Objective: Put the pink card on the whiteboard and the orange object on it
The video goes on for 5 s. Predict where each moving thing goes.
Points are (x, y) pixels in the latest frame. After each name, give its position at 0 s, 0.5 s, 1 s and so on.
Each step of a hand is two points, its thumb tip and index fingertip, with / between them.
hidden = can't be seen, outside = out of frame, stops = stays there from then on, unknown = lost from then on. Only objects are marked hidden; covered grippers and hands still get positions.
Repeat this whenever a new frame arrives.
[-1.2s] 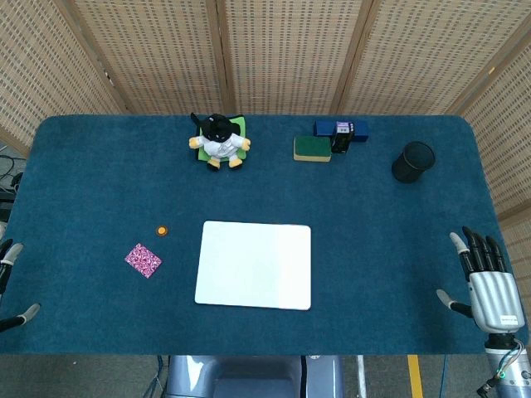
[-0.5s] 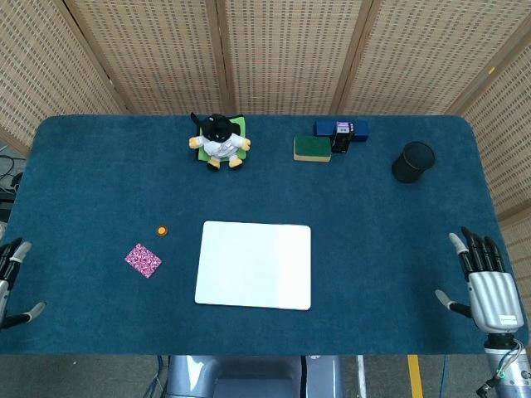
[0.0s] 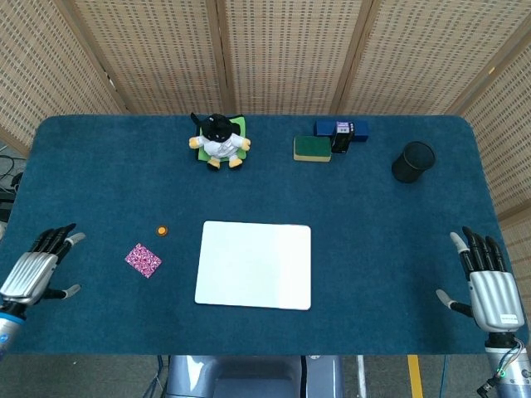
pink patterned card: (143, 260) (143, 260) (143, 260) (143, 260) (143, 260) (143, 260) (140, 259) (149, 252) (184, 250) (224, 264) (237, 261)
left robot hand: (79, 287)/(84, 235) (106, 279)/(117, 243) (125, 275)/(138, 243) (136, 275)/(148, 245) (138, 274)/(149, 245) (139, 273)/(147, 245) (133, 269)/(141, 245) (140, 262)/(149, 237) (175, 260)/(186, 235) (215, 269)/(226, 246) (203, 262)/(216, 226)

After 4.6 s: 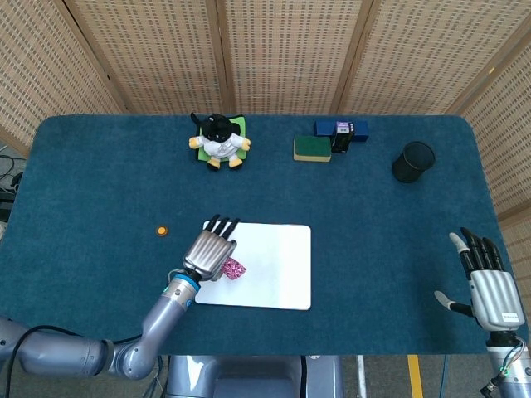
pink patterned card: (231, 267) (238, 260) (243, 255) stops
small round orange object: (162, 231) hidden hidden (162, 231) (162, 231) (162, 231) (162, 231) (178, 228) (218, 242) (241, 250) (242, 250)
left robot hand: (222, 271)/(233, 248) (198, 259)/(211, 220) (176, 245)/(187, 209) (162, 236)/(167, 218) (157, 237)/(161, 221) (158, 238)/(163, 222) (160, 237)/(163, 223) (175, 235)/(179, 221) (214, 249)/(221, 233) (236, 257)/(245, 240) (232, 265)/(247, 236)

